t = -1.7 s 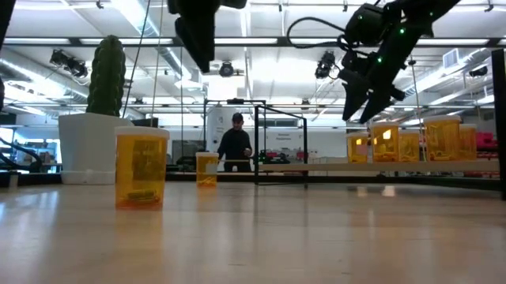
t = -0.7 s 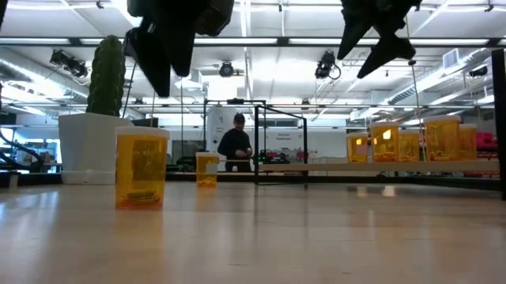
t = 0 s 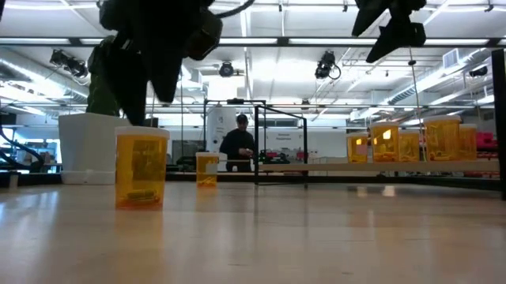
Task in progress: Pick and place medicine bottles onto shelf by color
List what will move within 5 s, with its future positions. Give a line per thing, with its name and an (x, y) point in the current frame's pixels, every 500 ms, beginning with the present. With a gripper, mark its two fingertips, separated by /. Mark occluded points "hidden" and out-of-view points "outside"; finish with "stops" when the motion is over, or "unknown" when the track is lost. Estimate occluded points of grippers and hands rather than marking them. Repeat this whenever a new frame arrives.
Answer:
orange pill bottle with white cap: (142, 167) (144, 164) (152, 166) (160, 168) (164, 167) (163, 167) (161, 167) (171, 167) (222, 165) (241, 164) (247, 167)
robot's left gripper: (137, 126)/(165, 105) (137, 138)/(168, 123) (135, 129)/(162, 115) (133, 155)/(159, 144) (148, 157)/(178, 146) (159, 155)/(185, 141) (152, 155)/(175, 139) (158, 154)/(173, 144) (219, 155)/(228, 147) (238, 155)/(245, 149) (240, 164)/(245, 158)
robot's right gripper: (355, 37)/(369, 63) (368, 31)/(377, 58) (366, 33)/(375, 59) (365, 33)/(375, 59) (365, 33)/(375, 59) (365, 33)/(375, 59) (365, 33)/(376, 59) (364, 33)/(376, 59) (359, 34)/(378, 60) (355, 35)/(380, 61) (351, 36)/(379, 61)

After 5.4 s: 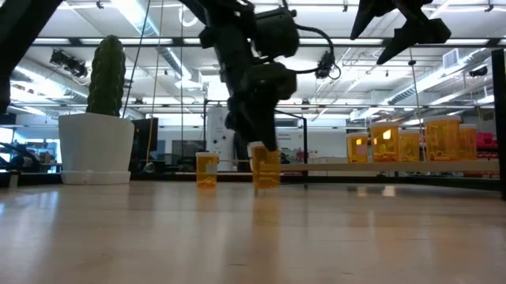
orange pill bottle with white cap: (266, 165) (285, 165) (298, 173) (298, 177) (290, 177) (290, 177) (290, 177) (287, 177) (283, 177) stops
robot's left gripper: (261, 159)/(271, 152) (278, 159)/(292, 153) (285, 136)/(302, 126) (267, 135)/(284, 127) (268, 115)/(281, 108) (258, 149)/(289, 136) (264, 169)/(303, 154) (264, 180)/(303, 167) (265, 185)/(303, 171) (264, 185)/(298, 174) (269, 179)/(294, 170)
robot's right gripper: (353, 41)/(379, 65) (363, 41)/(380, 64) (374, 16)/(383, 43) (377, 18)/(384, 43) (365, 35)/(377, 57) (364, 38)/(381, 61) (368, 39)/(381, 61) stops

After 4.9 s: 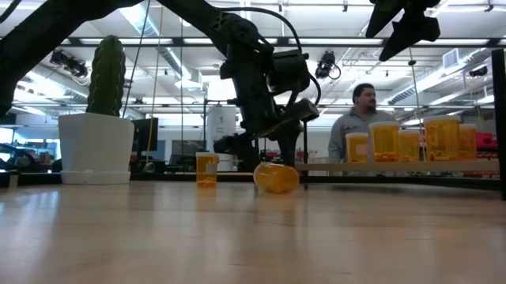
orange pill bottle with white cap: (276, 178) (292, 178) (288, 178) (287, 178) (288, 178) (287, 178) (285, 178) (284, 179) (285, 176) (302, 145) (317, 89)
robot's left gripper: (264, 184)/(291, 175) (283, 156)/(300, 148) (252, 157)/(286, 148) (256, 162)/(305, 147) (255, 174)/(305, 161) (256, 178)/(303, 167) (261, 176)/(298, 168) (264, 185)/(293, 179) (274, 186)/(299, 177) (291, 155)/(312, 145) (313, 98)/(327, 84)
robot's right gripper: (369, 39)/(382, 61) (370, 41)/(382, 62) (372, 42)/(383, 63) (371, 43)/(380, 62) (371, 43)/(379, 62) (370, 44)/(379, 62) (369, 44)/(378, 62) (375, 46)/(383, 63) (378, 45)/(386, 64) (373, 42)/(385, 60) (378, 18)/(394, 45)

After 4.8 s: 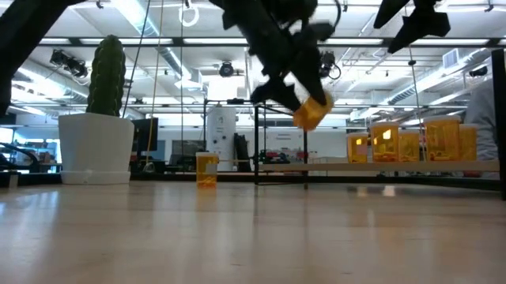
orange pill bottle with white cap: (313, 110) (322, 56) (320, 55) (319, 53) (318, 52) (320, 47) (322, 42) (321, 38) (320, 32) (319, 38) (323, 69)
robot's left gripper: (307, 119)/(323, 107) (318, 67)/(329, 52) (318, 57)/(328, 40) (318, 58)/(327, 42) (313, 62)/(323, 47) (310, 65)/(319, 50) (318, 55)/(327, 38) (319, 49)/(328, 31) (317, 39)/(324, 21) (317, 40)/(326, 17) (280, 45)/(290, 18)
robot's right gripper: (376, 30)/(390, 54) (360, 9)/(376, 39) (324, 22)/(344, 52) (317, 25)/(336, 55) (316, 18)/(331, 50) (318, 23)/(329, 47) (315, 19)/(325, 45) (315, 20)/(325, 46) (312, 14)/(322, 41) (311, 15)/(319, 37) (311, 27)/(321, 45)

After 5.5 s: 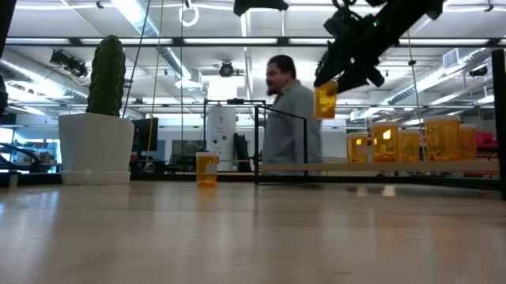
orange pill bottle with white cap: (326, 99) (339, 131) (342, 139) (342, 142) (341, 144) stops
robot's left gripper: (287, 9)/outside (290, 0)/outside outside outside (290, 2)/outside (221, 69)/(241, 57) (208, 117)/(225, 114) (199, 138)/(212, 140) (191, 152)/(200, 153) (198, 161)/(206, 164) (205, 162)/(214, 165)
robot's right gripper: (316, 87)/(327, 96) (329, 121)/(341, 127) (332, 130)/(344, 136) (331, 129)/(343, 136) (326, 124)/(343, 135) (323, 97)/(338, 106) (326, 55)/(338, 63) (328, 45)/(342, 54) (330, 46)/(344, 56) stops

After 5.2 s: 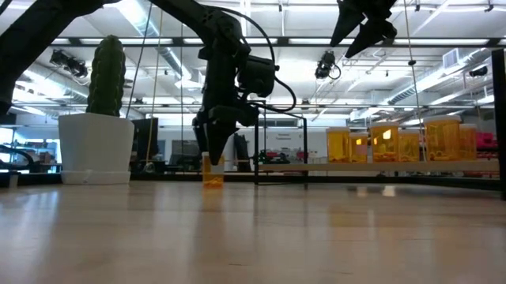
orange pill bottle with blue label: (213, 169) (238, 169) (262, 168) (294, 174) (304, 176) (311, 177) stops
robot's left gripper: (206, 162)/(213, 164) (212, 163)/(217, 164) (232, 163)/(229, 164) (264, 126)/(268, 120) (240, 125)/(244, 118) (190, 112)/(195, 99) (164, 93)/(173, 73) (161, 91)/(173, 71) (163, 91)/(176, 70) (163, 90)/(177, 69) (171, 89)/(184, 69)
robot's right gripper: (332, 47)/(346, 58) (332, 48)/(346, 58) (332, 48)/(346, 58) (342, 52)/(351, 61) (353, 38)/(354, 58) (348, 71)/(335, 87) (328, 147)/(309, 147) (321, 171)/(303, 162) (323, 180)/(306, 171) (321, 176)/(311, 170) (310, 141)/(301, 139)

